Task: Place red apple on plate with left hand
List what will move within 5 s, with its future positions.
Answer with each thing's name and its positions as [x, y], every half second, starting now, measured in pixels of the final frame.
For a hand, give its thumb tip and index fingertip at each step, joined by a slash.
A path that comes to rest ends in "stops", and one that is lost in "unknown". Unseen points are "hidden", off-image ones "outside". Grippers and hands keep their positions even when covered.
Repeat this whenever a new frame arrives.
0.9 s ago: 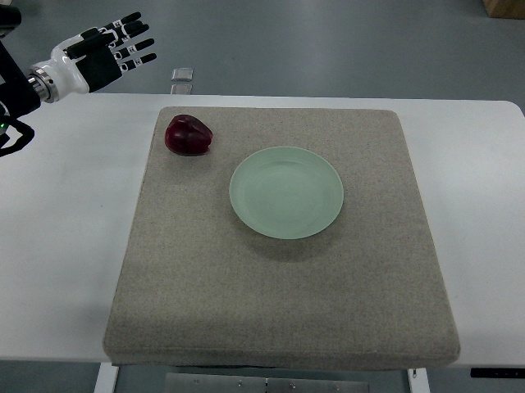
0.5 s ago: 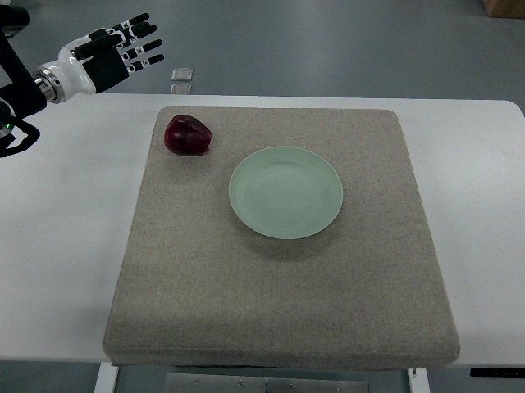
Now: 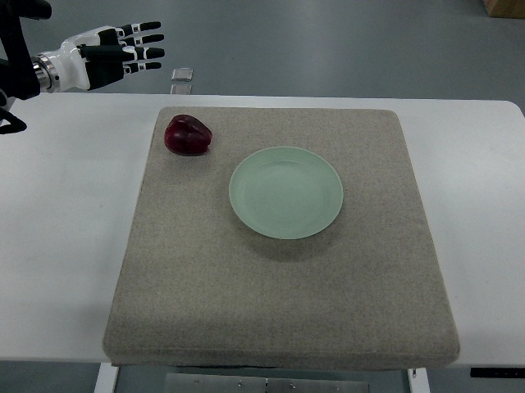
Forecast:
dark red apple: [188, 135] [188, 135] [188, 135] [187, 136] [191, 138] [256, 152] [281, 188] [283, 190] [280, 196] stops
black and white robot hand: [163, 52]/[160, 25] [184, 119]/[199, 64] [180, 153]/[213, 105] [181, 164]/[211, 117] [188, 160]/[209, 129] [245, 178]/[281, 146] [267, 210]/[305, 181] [261, 206]/[313, 160] [253, 143]/[285, 79] [204, 23]/[206, 1] [118, 20]/[147, 1]

